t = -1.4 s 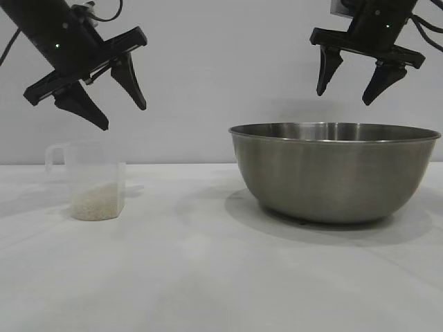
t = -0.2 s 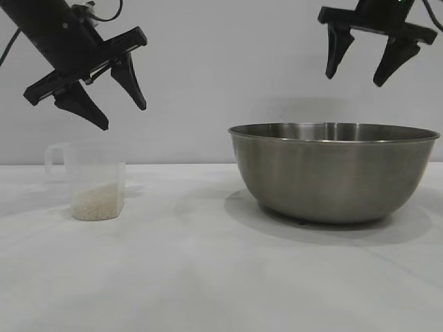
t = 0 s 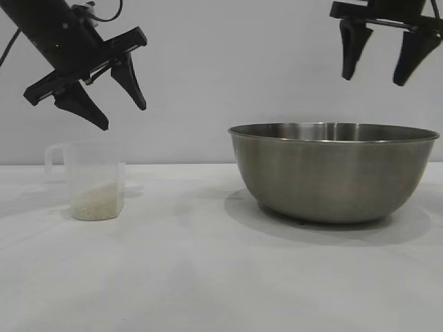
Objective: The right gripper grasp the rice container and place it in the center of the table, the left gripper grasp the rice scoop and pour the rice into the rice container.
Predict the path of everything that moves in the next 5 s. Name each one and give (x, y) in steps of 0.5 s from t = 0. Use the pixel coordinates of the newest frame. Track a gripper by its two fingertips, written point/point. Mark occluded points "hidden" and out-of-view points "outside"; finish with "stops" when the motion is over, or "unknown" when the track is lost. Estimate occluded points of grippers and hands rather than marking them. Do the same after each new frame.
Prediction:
steel bowl: (334, 170) (331, 170) (329, 170) (301, 171) (255, 175) (242, 177) stops
right gripper: (347, 79)/(399, 85) (371, 109)/(406, 113) (395, 139)/(413, 140) (385, 156)/(393, 154) (342, 159)/(358, 160) (345, 109)/(393, 111) (408, 58)/(440, 59) outside outside outside outside

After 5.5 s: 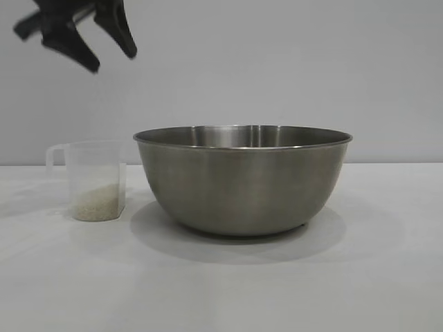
left gripper: (96, 71)/(133, 57) outside outside outside outside outside outside (18, 164)/(0, 163) (39, 158)/(10, 158) (58, 158)/(28, 158) (72, 158)/(55, 158)

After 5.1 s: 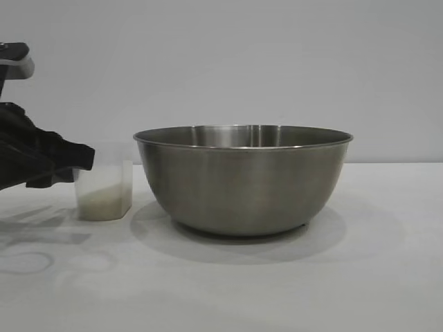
clear plastic measuring cup: (102, 180) (107, 177) (126, 110) (178, 56) (197, 52) (192, 61) (200, 70) (211, 77) (214, 79) (214, 78) (196, 41)
left gripper: (75, 158)/(62, 158) (78, 150)/(73, 150) (99, 78)/(94, 78) (165, 16)/(161, 14) (203, 9)/(203, 3) (213, 26)/(219, 17) (225, 34)/(235, 26) (239, 45)/(251, 38) (244, 47)/(256, 41) (239, 42)/(251, 35) (206, 8)/(205, 3)

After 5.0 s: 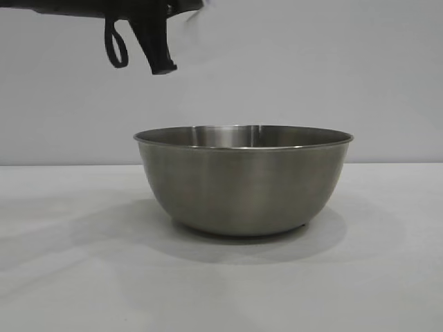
clear plastic measuring cup: (195, 38) (140, 49) (101, 79) (92, 145) (92, 163) (89, 174) stops
left gripper: (203, 5)/(201, 0) (125, 15)/(120, 11) (79, 47)/(73, 47) (71, 118)/(66, 118) (71, 139)/(62, 139) (63, 158)/(37, 158) (34, 132)/(9, 132) (11, 82)/(0, 82) (3, 75)/(0, 73) outside outside

